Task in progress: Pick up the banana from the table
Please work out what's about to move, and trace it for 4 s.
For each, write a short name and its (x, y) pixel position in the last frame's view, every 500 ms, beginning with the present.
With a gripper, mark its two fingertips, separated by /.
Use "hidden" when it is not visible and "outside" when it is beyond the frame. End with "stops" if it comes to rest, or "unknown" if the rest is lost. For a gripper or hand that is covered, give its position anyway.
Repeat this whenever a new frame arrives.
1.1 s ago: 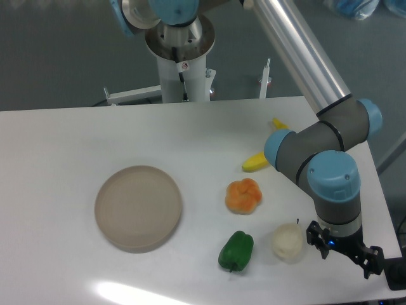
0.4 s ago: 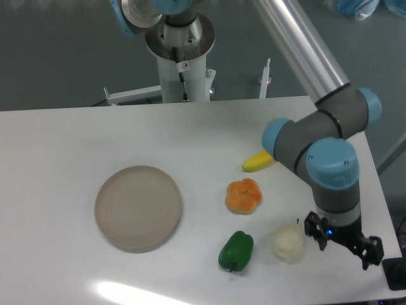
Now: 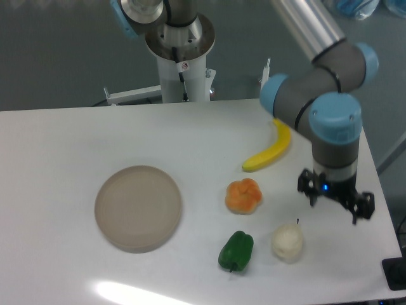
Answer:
yellow banana: (273, 151) (273, 151) (273, 151) (273, 151) (273, 151) (273, 151) (271, 150) (279, 161) (285, 186)
gripper: (354, 218)/(315, 202) (329, 165)/(298, 147) (310, 152)/(282, 136) (291, 145)/(264, 129) (293, 150)/(267, 134) (289, 151)/(265, 136) (283, 149)/(274, 144) (291, 158)/(283, 153) (301, 187)/(291, 182)

